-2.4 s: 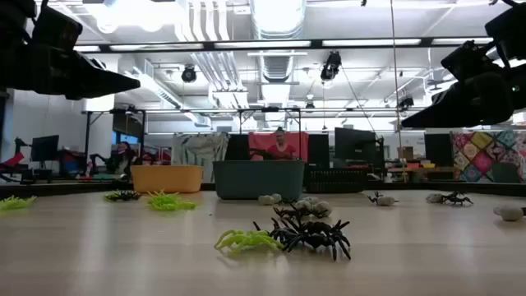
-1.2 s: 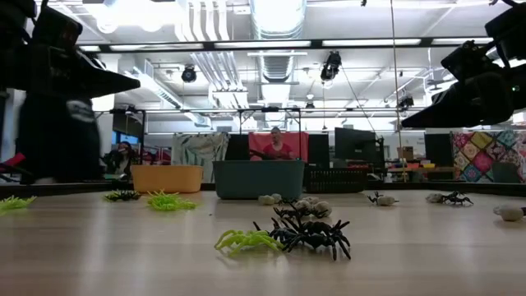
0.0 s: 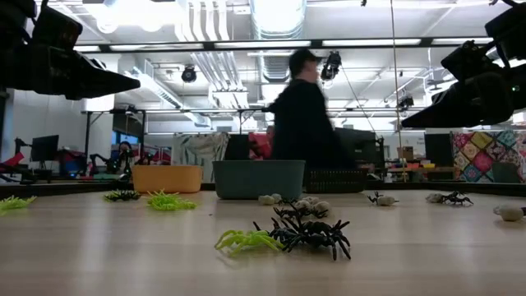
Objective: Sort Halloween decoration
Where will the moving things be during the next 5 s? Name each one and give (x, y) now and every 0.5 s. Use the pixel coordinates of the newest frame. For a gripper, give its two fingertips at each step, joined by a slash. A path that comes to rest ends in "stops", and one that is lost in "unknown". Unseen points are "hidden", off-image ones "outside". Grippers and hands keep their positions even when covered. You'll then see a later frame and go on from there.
robot's left gripper: (139, 86)/(137, 86) (139, 78)/(136, 75) (136, 34)/(133, 26) (144, 38)/(142, 30) (158, 79)/(158, 72) (161, 72)/(159, 65) (156, 36)/(152, 27) outside (186, 40)/(184, 34) (184, 39)/(182, 32) (177, 19)/(175, 12)
robot's right gripper: (406, 140)/(406, 140) (403, 132)/(402, 133) (390, 93)/(390, 94) (387, 104)/(388, 106) (379, 102)/(380, 103) (357, 79)/(357, 80) (356, 69)/(356, 70) (342, 53)/(341, 55) (339, 117)/(338, 118) (332, 147)/(331, 147) (316, 141)/(314, 143)

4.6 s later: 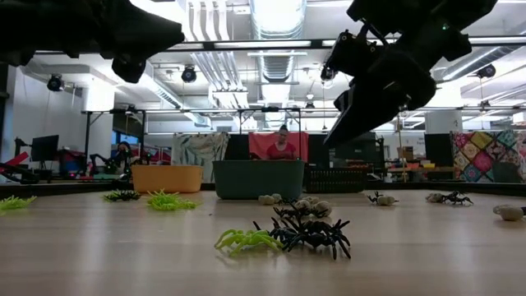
robot's left gripper: (183, 35)/(181, 28) (177, 17)/(174, 10) (177, 18)/(175, 11) stops
robot's right gripper: (327, 147)/(326, 147) (310, 144)/(308, 146) (308, 189)/(305, 187) (313, 199)/(309, 196) (313, 199)/(311, 198) (312, 197)/(312, 197) (300, 136)/(300, 136) (312, 146)/(312, 146) (290, 162)/(286, 163) (296, 193)/(291, 191) (300, 211)/(295, 208)

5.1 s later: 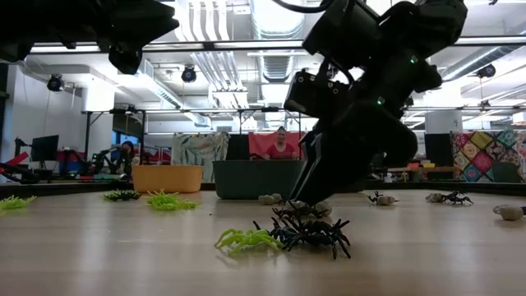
grey and black toy ant: (298, 206) (291, 188) (288, 163) (303, 123) (325, 140) (337, 157) hidden hidden hidden hidden hidden
robot's left gripper: (178, 21)/(176, 14) (178, 21)/(176, 14) (178, 21)/(176, 13) (180, 25)/(179, 18) (196, 54)/(196, 52) (191, 100)/(191, 99) (200, 102)/(200, 102) (191, 113)/(191, 113) (145, 132)/(146, 131) (114, 139)/(113, 138) (112, 172)/(110, 171)
robot's right gripper: (299, 211)/(295, 208) (296, 210)/(296, 210) (284, 154)/(284, 154) (307, 124)/(308, 124) (331, 147)/(331, 147) (344, 156)/(344, 156) (328, 176)/(328, 176) (325, 170)/(326, 169) (314, 122)/(316, 126) (307, 92)/(308, 97) (312, 85)/(312, 92)

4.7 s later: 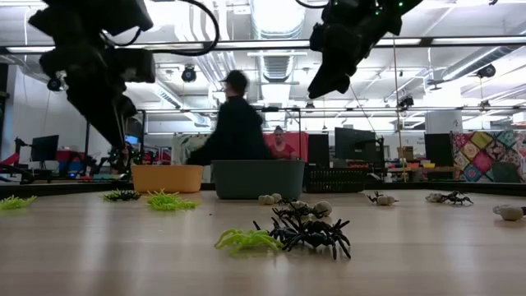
black toy spider: (123, 195) (123, 195) (123, 195) (120, 194) (116, 192) (113, 187) (139, 138) (180, 78) (188, 93) (165, 146) hidden
robot's left gripper: (121, 150)/(119, 149) (115, 174)/(112, 173) (115, 181)/(114, 182) (112, 196)/(112, 199) (112, 200)/(112, 201) (109, 194)/(109, 194) (138, 145)/(138, 145) (182, 81)/(182, 81) (192, 96)/(192, 96) (159, 156)/(159, 156) (159, 167)/(159, 167)

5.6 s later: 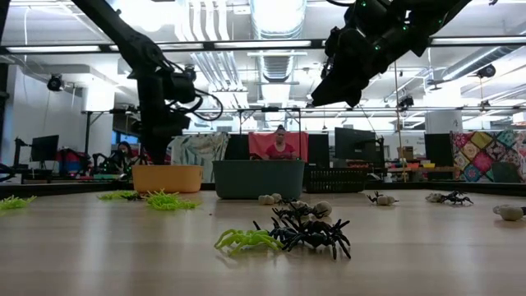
green toy spider: (162, 200) (162, 200) (162, 200) (162, 200) (162, 200) (162, 200) (162, 200) (162, 200) (163, 198) (176, 156) (193, 104)
robot's left gripper: (157, 165)/(159, 166) (172, 138)/(174, 137) (188, 107)/(187, 104) (183, 95)/(177, 91) (162, 125)/(156, 121) (142, 165)/(130, 161) (158, 177)/(148, 179) (156, 201)/(147, 207) (152, 203)/(151, 204) (146, 198)/(146, 198) (173, 122)/(173, 122)
robot's right gripper: (313, 97)/(313, 103) (312, 97)/(313, 104) (315, 83)/(315, 91) (347, 66)/(341, 79) (367, 56)/(356, 70) (376, 86)/(368, 97) (350, 93)/(342, 104) (347, 95)/(340, 104) (346, 95)/(340, 104) (347, 95)/(340, 104) (330, 84)/(326, 92)

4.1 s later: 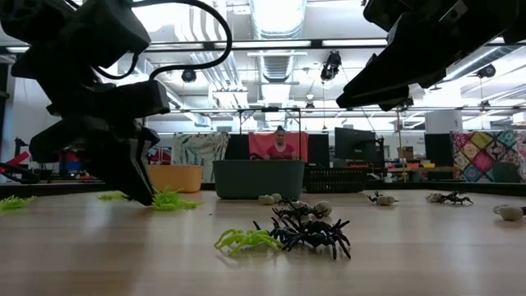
green toy spider: (163, 198) (180, 146) (196, 94) (220, 69) (249, 62) (253, 63) (253, 63) (262, 103) (263, 131) hidden hidden
robot's left gripper: (152, 203)/(151, 204) (149, 188)/(149, 188) (185, 101)/(185, 101) (222, 67)/(222, 67) (243, 71)/(243, 71) (248, 69)/(248, 69) (248, 72)/(248, 72) (225, 110)/(224, 105) (179, 134)/(177, 131) (172, 144)/(171, 142) (173, 144)/(171, 142)
robot's right gripper: (346, 95)/(340, 104) (347, 95)/(340, 104) (318, 75)/(315, 84) (275, 64)/(276, 74) (255, 57)/(255, 68) (254, 58)/(254, 65) (254, 62)/(254, 63) (256, 98)/(256, 98) (269, 131)/(269, 131) (264, 150)/(264, 150) (259, 147)/(262, 147)

